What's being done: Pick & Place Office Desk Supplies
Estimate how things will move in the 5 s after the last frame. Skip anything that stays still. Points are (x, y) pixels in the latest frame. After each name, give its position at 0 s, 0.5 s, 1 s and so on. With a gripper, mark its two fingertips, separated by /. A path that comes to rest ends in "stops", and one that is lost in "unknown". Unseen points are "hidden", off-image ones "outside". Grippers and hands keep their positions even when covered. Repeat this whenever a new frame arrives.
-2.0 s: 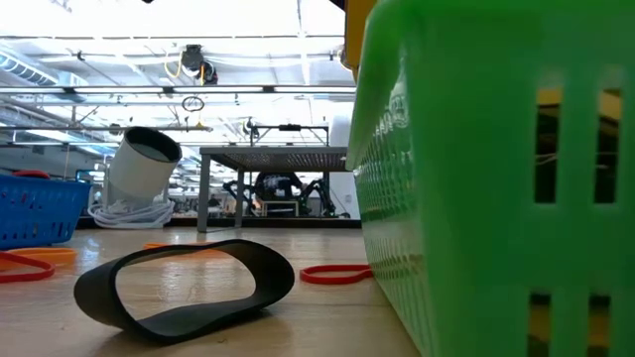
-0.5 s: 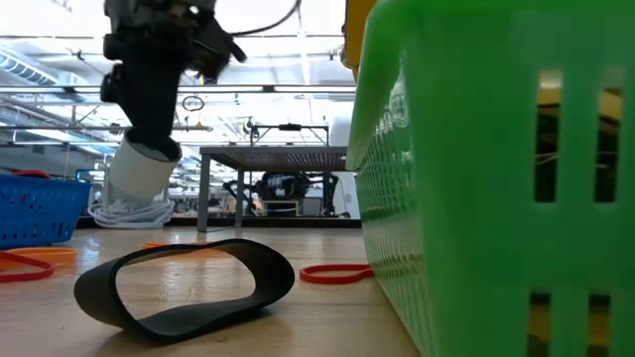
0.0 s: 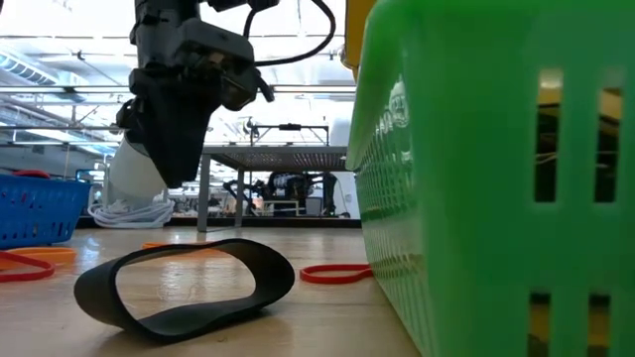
orange rubber band: (187, 250) (187, 250) (187, 250) (184, 247) (180, 242) (177, 238) (118, 217) (60, 195) (2, 174) hidden hidden
robot's left gripper: (178, 190)/(191, 183) (192, 227)/(208, 221) (189, 239)/(205, 236) (184, 253)/(200, 252) (170, 254)/(172, 255) (183, 223)/(183, 223) (156, 114)/(156, 114) (48, 92)/(48, 92) outside outside outside
robot's right gripper: (394, 33)/(403, 46) (406, 11)/(409, 29) stops

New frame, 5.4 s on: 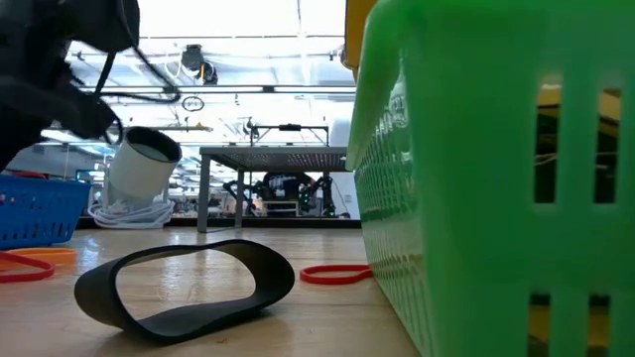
robot's left gripper: outside outside/(6, 114) (130, 34)/(135, 19) outside outside outside outside (31, 211)/(10, 210) (0, 248)/outside outside outside
robot's right gripper: (405, 16)/(408, 33) (404, 17)/(408, 34) (404, 17)/(408, 34) (405, 16)/(408, 33) (405, 13)/(409, 31) (405, 14)/(409, 31) (400, 29)/(404, 45) (400, 30)/(404, 46) stops

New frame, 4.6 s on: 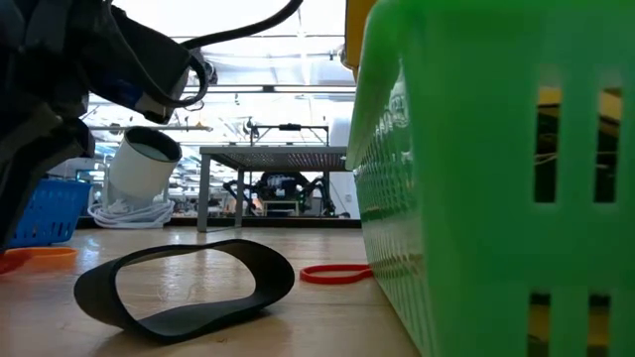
robot's left gripper: outside outside (93, 91)/(93, 90) (74, 94)/(72, 87) outside outside outside outside outside outside outside
robot's right gripper: (399, 31)/(404, 48) (398, 34)/(403, 50) (398, 34)/(403, 51) (398, 34)/(403, 51) (398, 34)/(403, 51) (398, 34)/(403, 51) (397, 39)/(402, 55) (393, 57)/(399, 72) stops

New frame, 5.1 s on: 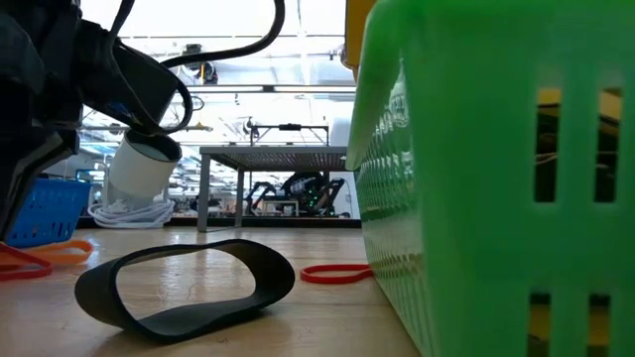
orange rubber band: (42, 254) (57, 238) (64, 236) (79, 220) (145, 165) (244, 71) (308, 67) (356, 241) (361, 251) stops
red rubber band: (17, 262) (42, 249) (49, 247) (56, 242) (114, 214) (230, 143) (310, 132) (342, 245) (342, 251) stops
yellow rubber band: hidden (7, 245) (13, 252) (29, 245) (91, 213) (209, 149) (283, 144) (291, 239) (313, 250) stops
robot's left gripper: outside (18, 240)/(10, 238) (25, 235)/(23, 234) (55, 226)/(48, 220) (186, 161)/(186, 158) (276, 43)/(278, 34) (304, 10)/(307, 2) outside (293, 27)/(297, 11) (269, 107)/(276, 90) (268, 161)/(273, 158)
robot's right gripper: (393, 56)/(399, 71) (391, 47)/(396, 63) (391, 46)/(396, 62) (391, 46)/(396, 62) (391, 32)/(394, 51) stops

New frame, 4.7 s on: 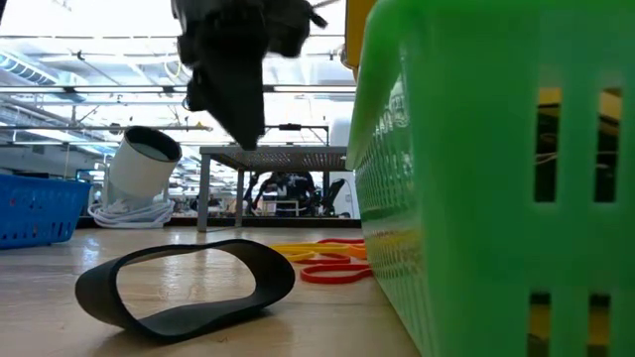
yellow rubber band: (313, 250) (313, 250) (313, 250) (313, 250) (313, 250) (309, 249) (300, 246) (291, 244) (236, 211) (191, 139) (114, 91)
robot's left gripper: (257, 150)/(264, 137) (279, 177)/(283, 176) (268, 184)/(274, 185) (257, 222)/(265, 225) (268, 231)/(281, 233) (257, 249)/(266, 256) (242, 269)/(249, 280) (240, 272)/(240, 272) (235, 210)/(235, 210) (221, 125)/(221, 125) (124, 72)/(124, 72)

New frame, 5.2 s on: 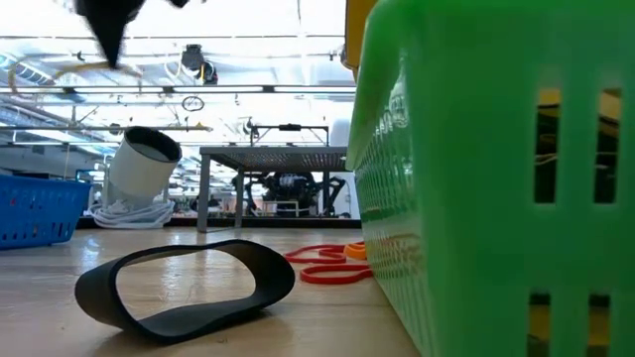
yellow rubber band: (74, 77) (8, 144) (20, 176) (20, 190) (20, 199) stops
robot's left gripper: (101, 74)/(101, 74) outside outside outside outside outside (40, 141)/(55, 127) (206, 23)/outside outside (322, 31)/(320, 13) (323, 67)/(326, 48)
robot's right gripper: (392, 32)/(394, 50) (391, 35)/(393, 53) (391, 36)/(393, 53) (391, 35)/(393, 53) (392, 34)/(393, 51) (392, 34)/(393, 51) (392, 34)/(393, 51) (392, 29)/(394, 48) (392, 27)/(394, 46) (394, 13)/(392, 33) (392, 7)/(392, 24)

